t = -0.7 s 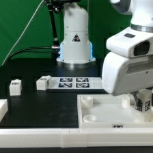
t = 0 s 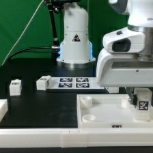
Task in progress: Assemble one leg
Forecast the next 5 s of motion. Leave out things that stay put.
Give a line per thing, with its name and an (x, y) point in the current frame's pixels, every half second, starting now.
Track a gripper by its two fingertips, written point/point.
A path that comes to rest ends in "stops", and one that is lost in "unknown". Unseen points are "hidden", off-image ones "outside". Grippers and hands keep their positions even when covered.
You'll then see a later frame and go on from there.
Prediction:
white table leg with tags: (143, 105) (142, 105) (142, 106) (143, 106) (143, 106) (142, 106) (141, 107) (140, 107) (139, 106) stops
white square tabletop: (114, 110) (115, 111) (115, 111) (115, 111) (115, 111) (115, 111) (114, 111) (113, 111) (112, 109) (110, 108) (112, 111)
robot gripper: (134, 104)/(152, 105) (132, 102)/(152, 108) (131, 99)/(152, 110) (131, 103)/(152, 106) (131, 108)/(152, 102) (136, 110)/(150, 102) (138, 110)/(145, 104) (134, 108)/(146, 104) (131, 104)/(150, 106) (125, 101)/(151, 108) (118, 100)/(152, 110)

